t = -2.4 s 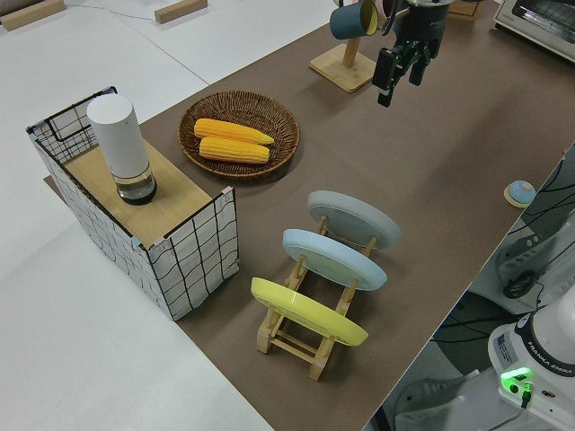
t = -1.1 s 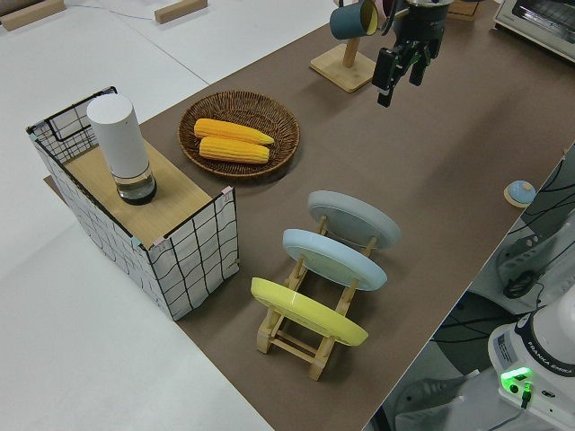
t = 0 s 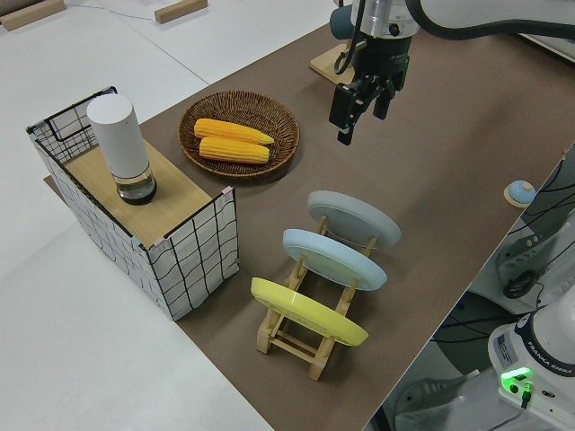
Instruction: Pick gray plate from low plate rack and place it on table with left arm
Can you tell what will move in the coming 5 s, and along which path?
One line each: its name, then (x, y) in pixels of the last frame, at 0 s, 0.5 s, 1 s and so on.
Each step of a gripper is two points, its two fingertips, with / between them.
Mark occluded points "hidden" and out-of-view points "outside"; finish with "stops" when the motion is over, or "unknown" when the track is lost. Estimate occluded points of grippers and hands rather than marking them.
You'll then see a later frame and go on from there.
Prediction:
gray plate: (354, 220) (354, 220) (354, 220) (354, 220) (354, 220) (354, 220) (355, 219) (356, 218) (359, 206) (366, 179) (377, 155)
robot's left gripper: (376, 118)/(344, 141) (361, 133)/(329, 158) (355, 159)/(324, 184) (353, 176)/(323, 201) (353, 188)/(324, 213) (353, 192)/(325, 217) (344, 205)/(332, 215) (339, 209)/(336, 212) (338, 206)/(335, 209) (338, 176)/(335, 179) (355, 142)/(352, 145)

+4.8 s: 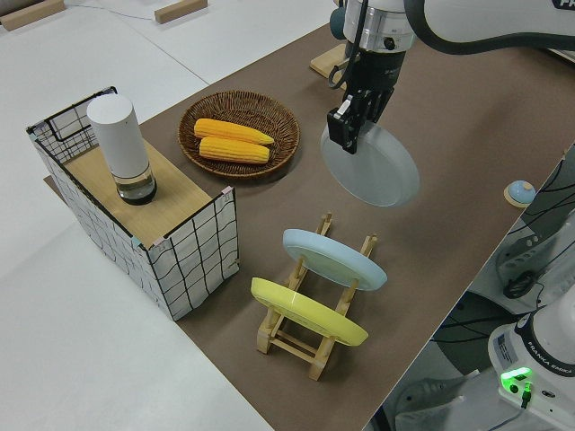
gray plate: (370, 163) (387, 144) (403, 125) (417, 124) (429, 124) (432, 132) (430, 147) (427, 164) (423, 168) (418, 177) (414, 184)
robot's left gripper: (350, 151)/(346, 154) (363, 136)/(359, 139) (383, 116)/(380, 119) (403, 98)/(400, 102) (407, 119)/(404, 123) (411, 127)/(409, 131) (412, 146)/(410, 150) (408, 162)/(405, 166) (404, 166)/(402, 169) (407, 158)/(389, 182) (402, 153)/(379, 182)

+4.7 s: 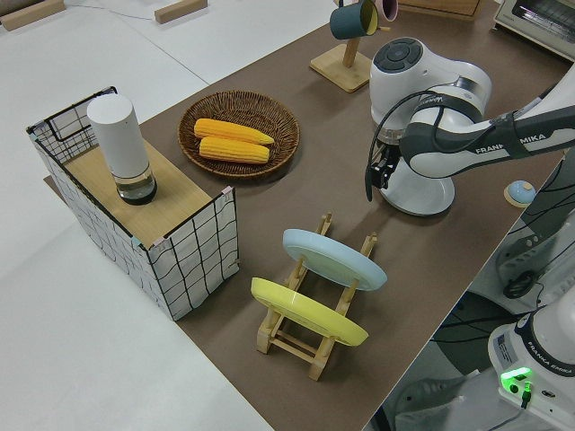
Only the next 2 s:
robot's left gripper: (405, 156)/(383, 185) (394, 150)/(368, 176) (381, 129)/(351, 149) (382, 98)/(349, 117) (388, 94)/(352, 108)

